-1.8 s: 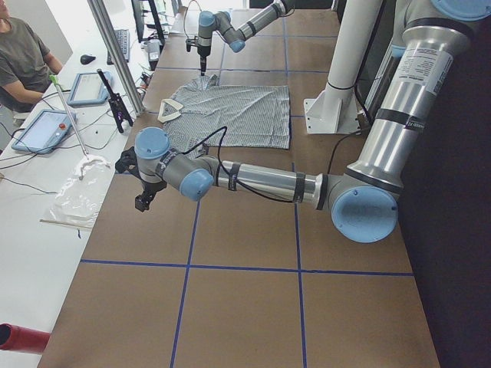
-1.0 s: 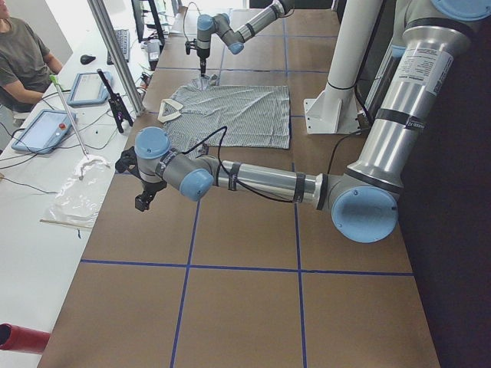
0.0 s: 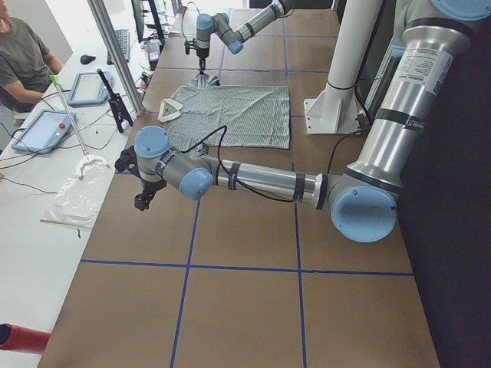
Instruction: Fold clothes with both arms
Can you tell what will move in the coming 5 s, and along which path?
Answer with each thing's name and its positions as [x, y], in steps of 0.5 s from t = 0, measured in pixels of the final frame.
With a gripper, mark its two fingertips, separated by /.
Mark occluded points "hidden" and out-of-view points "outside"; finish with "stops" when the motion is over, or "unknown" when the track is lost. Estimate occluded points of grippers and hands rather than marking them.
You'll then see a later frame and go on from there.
robot's left gripper: [147, 206]/[163, 186] [147, 206]/[163, 186] [146, 206]/[163, 186] [146, 206]/[163, 186] [147, 197]/[163, 178] [160, 157]/[168, 138] [182, 153]/[183, 136] [187, 160]/[186, 145] [190, 164]/[189, 151] [188, 166]/[188, 154] [187, 167]/[187, 155]
robot's right gripper: [202, 75]/[202, 74] [204, 72]/[204, 72] [200, 82]/[200, 82] [191, 94]/[191, 94] [192, 98]/[191, 92] [208, 82]/[208, 72] [222, 67]/[223, 59] stops

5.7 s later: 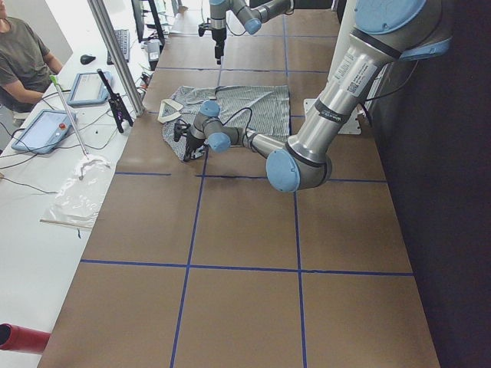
robot's left gripper: [186, 162]/[186, 159] [185, 153]/[185, 153] [186, 135]/[186, 135] [185, 123]/[185, 123] [184, 122]/[184, 121] [188, 120]/[187, 107] [207, 122]/[208, 108] [220, 126]/[223, 111] [222, 123]/[225, 108] stops
robot's right gripper: [220, 65]/[222, 57] [220, 65]/[222, 57] [220, 66]/[222, 58] [220, 66]/[222, 58] [220, 66]/[222, 58] [220, 67]/[223, 59] [231, 72]/[234, 65] [260, 82]/[263, 75] [275, 90]/[278, 82] [281, 92]/[282, 83] [282, 91]/[283, 86]

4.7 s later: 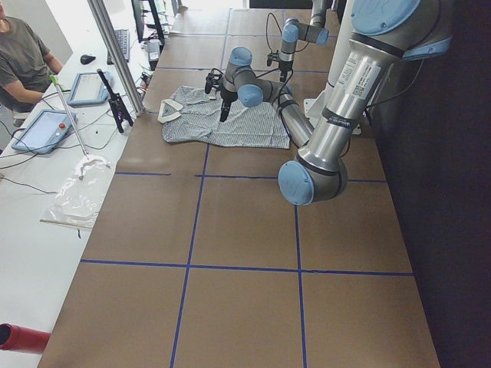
robot's left gripper: [222, 121]/[225, 106] [222, 121]/[225, 106] [223, 123]/[225, 108] [255, 135]/[252, 119] [289, 148]/[282, 136] [294, 153]/[286, 141] [292, 154]/[285, 143] [290, 153]/[285, 145] [288, 149]/[286, 146] [285, 143]/[285, 142] [297, 128]/[296, 127]
robot's right gripper: [281, 92]/[283, 84] [282, 90]/[283, 88] [282, 88]/[282, 88] [283, 83]/[283, 83] [283, 82]/[283, 82] [283, 82]/[283, 82] [283, 82]/[283, 82] [283, 82]/[283, 82] [283, 82]/[283, 82] [283, 81]/[283, 81] [295, 71]/[295, 71]

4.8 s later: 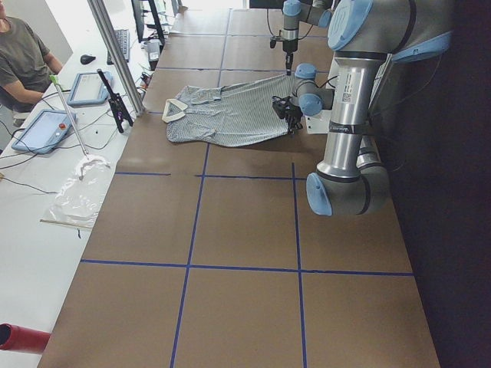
robot's left gripper: [290, 133]/[290, 133] [312, 117]/[312, 116] [298, 112]/[298, 111] [262, 116]/[262, 115] [231, 127]/[230, 127] [207, 131]/[207, 131] [201, 134]/[201, 134] [201, 131]/[201, 130] [203, 132]/[200, 123] [204, 133]/[200, 118] [205, 127]/[201, 111]
robot's right gripper: [290, 76]/[290, 76] [303, 62]/[303, 61] [285, 63]/[285, 63] [250, 64]/[250, 64] [227, 66]/[227, 66] [210, 72]/[210, 72] [206, 75]/[206, 75] [205, 76]/[205, 75] [206, 78]/[206, 73] [219, 79]/[219, 72] [242, 82]/[242, 76]

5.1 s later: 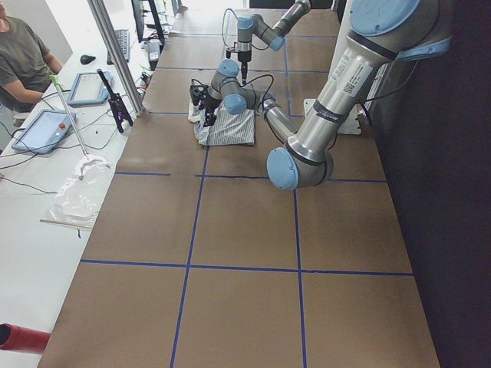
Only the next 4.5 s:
striped polo shirt: [224, 115] [224, 115] [224, 115] [224, 115] [224, 115] [224, 115] [224, 115] [239, 107] [257, 97] [266, 95]
robot's left gripper: [205, 127]/[201, 111] [205, 128]/[201, 112] [205, 129]/[201, 114] [205, 130]/[201, 114] [205, 130]/[201, 114] [205, 130]/[201, 114] [205, 130]/[201, 114] [205, 129]/[201, 113] [206, 127]/[202, 112] [215, 123]/[212, 107]
robot's right gripper: [244, 85]/[244, 78] [245, 88]/[245, 83] [245, 87]/[245, 86] [246, 88]/[246, 84] [246, 88]/[246, 81] [248, 90]/[248, 84] [249, 89]/[249, 88] [258, 80]/[258, 80] [288, 73]/[288, 73] [300, 70]/[300, 66]

